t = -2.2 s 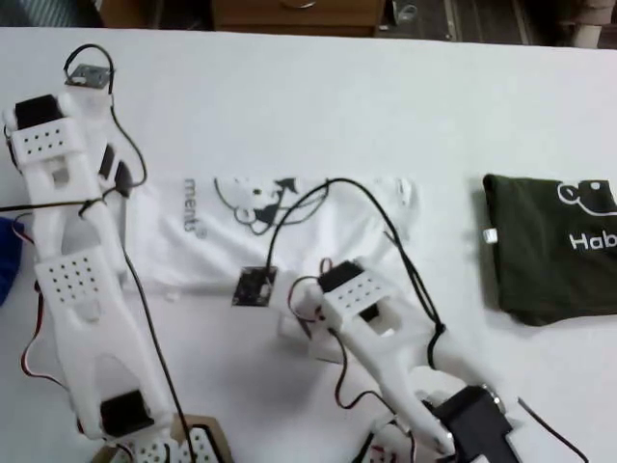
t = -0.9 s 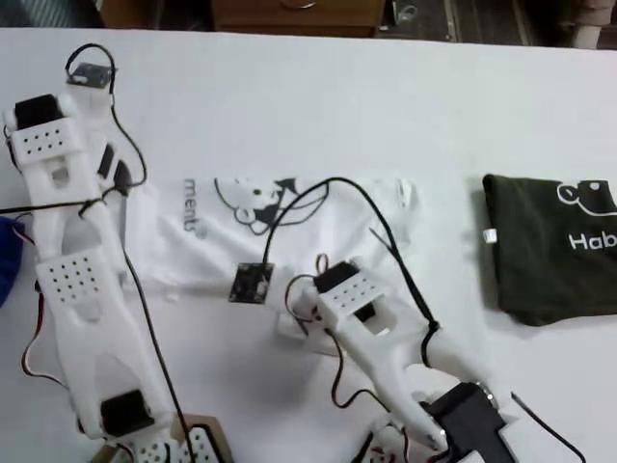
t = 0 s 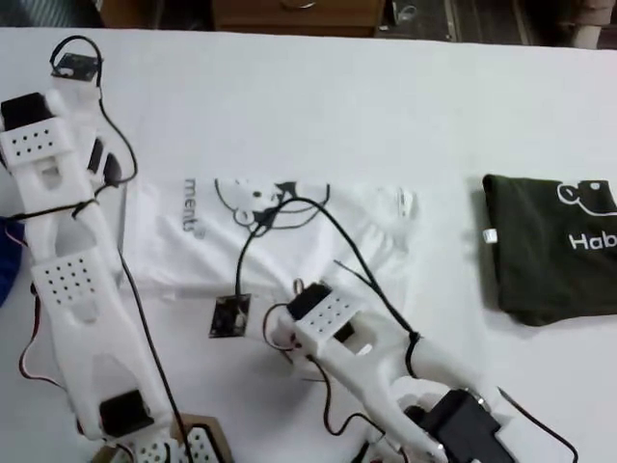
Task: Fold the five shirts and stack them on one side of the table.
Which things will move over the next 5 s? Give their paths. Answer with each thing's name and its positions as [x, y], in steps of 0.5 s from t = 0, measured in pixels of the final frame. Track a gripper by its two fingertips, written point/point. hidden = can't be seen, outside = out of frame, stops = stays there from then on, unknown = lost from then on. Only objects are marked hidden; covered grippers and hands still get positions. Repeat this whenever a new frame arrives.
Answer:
left gripper: [118, 191]/[104, 195] [118, 191]/[104, 195] [118, 191]/[104, 195] [112, 188]/[99, 193] [98, 181]/[84, 186] [87, 176]/[73, 181] stops
right gripper: [308, 318]/[332, 331] [315, 308]/[338, 318] [298, 320]/[319, 334] [298, 319]/[320, 333] [297, 313]/[317, 325] [295, 310]/[308, 319] [301, 306]/[308, 310] [318, 265]/[324, 267] [319, 230]/[325, 231] [312, 221]/[319, 222] [321, 205]/[337, 205]

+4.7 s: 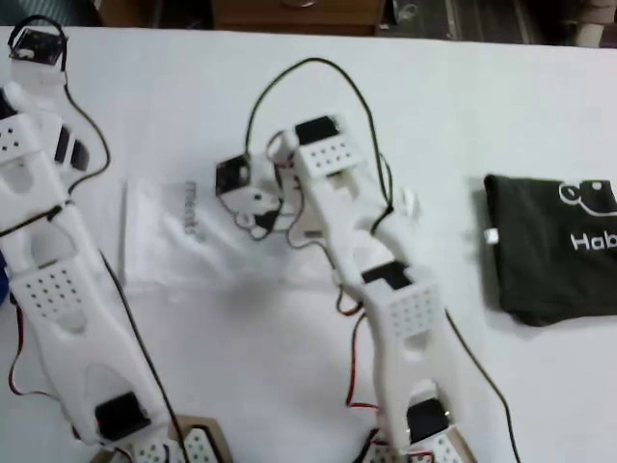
white printed shirt: [270, 236] [270, 236] [270, 236] [270, 236] [270, 236] [270, 236] [270, 236] [255, 236] [231, 235] [235, 230] [279, 226]
left gripper: [86, 175]/[72, 179] [86, 175]/[72, 179] [87, 178]/[73, 183] [92, 191]/[78, 196] [105, 197]/[86, 202] [136, 225]/[117, 223] [147, 231]/[137, 230] [131, 226]/[126, 225] [101, 216]/[95, 216] [137, 187]/[130, 187] [268, 187]/[261, 184]
right gripper: [310, 222]/[317, 223] [317, 210]/[335, 211] [307, 225]/[328, 227] [306, 239]/[327, 243] [344, 219]/[365, 222] [386, 217]/[407, 221] [394, 216]/[415, 221] [396, 218]/[418, 224] [400, 222]/[421, 229] [446, 227]/[467, 237] [504, 297]/[518, 313]

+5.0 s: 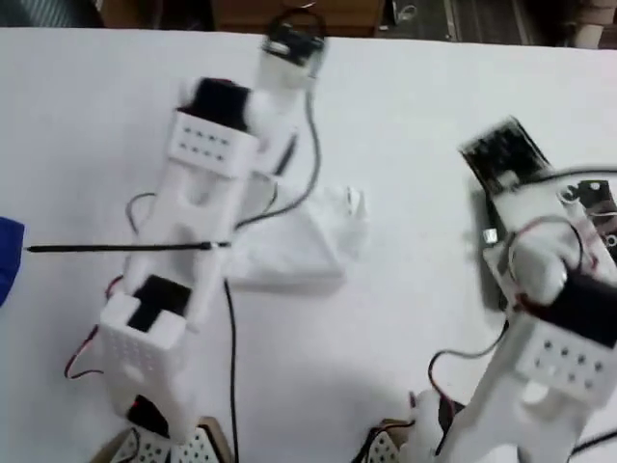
white printed shirt: [279, 226] [287, 227] [296, 228] [305, 230] [305, 230] [305, 230] [305, 230] [307, 232] [308, 238] stops
left gripper: [268, 187]/[261, 184] [298, 204]/[292, 200] [328, 220]/[322, 216] [359, 236]/[353, 231] [366, 221]/[348, 208] [295, 190]/[284, 186] [325, 226]/[315, 219] [335, 251]/[326, 243] [333, 235]/[323, 228] [303, 217]/[293, 211] [319, 232]/[309, 226]
right gripper: [504, 297]/[518, 313] [512, 323]/[523, 340] [520, 349]/[529, 367] [528, 375]/[534, 394] stops

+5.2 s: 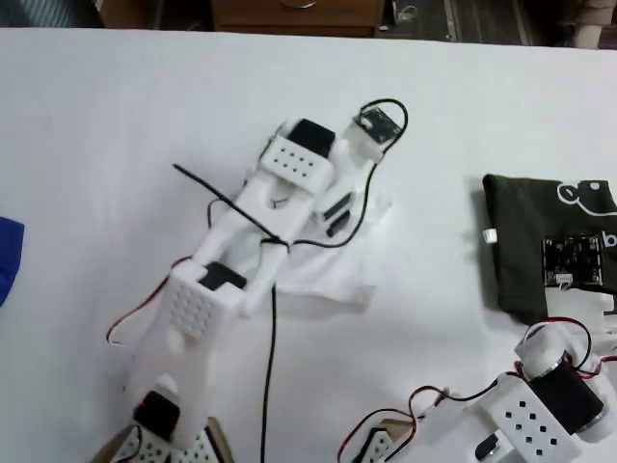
left gripper: [330, 236]/[320, 230] [324, 219]/[314, 212] [314, 229]/[305, 222] [322, 244]/[314, 236] [344, 262]/[337, 254] [364, 271]/[357, 262] [359, 274]/[351, 265] [360, 269]/[352, 260] [349, 261]/[340, 253] [331, 255]/[323, 247] [328, 250]/[319, 242]
right gripper: [526, 371]/[532, 390] [526, 371]/[532, 390] [526, 371]/[532, 390] [527, 371]/[532, 390] [528, 371]/[532, 390] [528, 371]/[532, 390] [528, 371]/[532, 390] [527, 370]/[530, 389] [524, 307]/[531, 324] [510, 210]/[523, 225] [493, 195]/[511, 208]

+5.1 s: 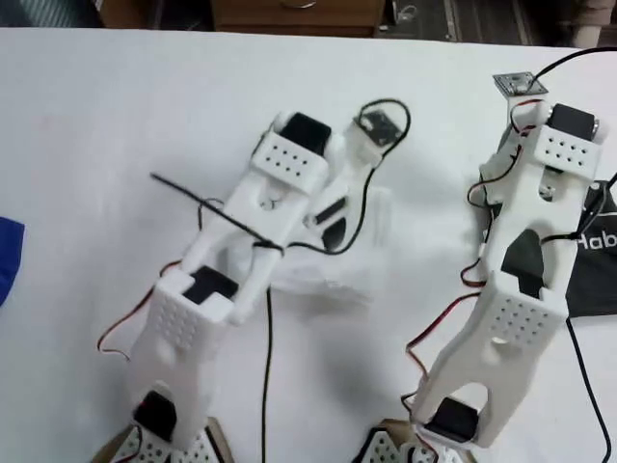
white printed shirt: [308, 238] [308, 238] [306, 237] [303, 235] [304, 236] [304, 238] [305, 240] [323, 232] [354, 224] stops
left gripper: [327, 251]/[318, 243] [263, 222]/[254, 217] [252, 211]/[242, 207] [252, 193]/[242, 189] [171, 138]/[159, 138] [169, 146]/[158, 146] [168, 153]/[156, 154] [169, 154]/[157, 155] [183, 155]/[172, 155] [198, 156]/[186, 155] [198, 156]/[186, 155]
right gripper: [492, 195]/[510, 207] [433, 187]/[453, 197] [379, 199]/[401, 206] [378, 199]/[401, 206] [333, 195]/[358, 200] [327, 201]/[343, 205] [321, 207]/[329, 209] [350, 197]/[357, 200] [396, 184]/[403, 187] [398, 185]/[405, 188] [389, 186]/[396, 188]

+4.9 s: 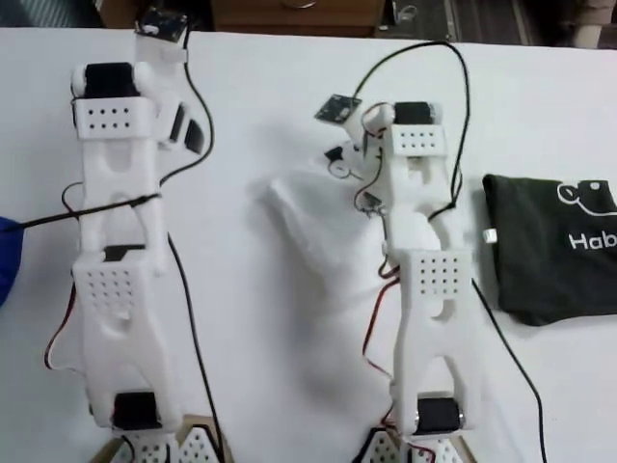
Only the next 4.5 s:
white printed shirt: [354, 223] [354, 223] [356, 224] [361, 228] stops
right gripper: [389, 185]/[396, 188] [389, 187]/[396, 190] [392, 187]/[400, 190] [392, 195]/[404, 199] [393, 198]/[411, 205] [396, 203]/[419, 212] [395, 215]/[416, 222] [388, 217]/[407, 223] [385, 215]/[402, 221] [386, 213]/[402, 219]

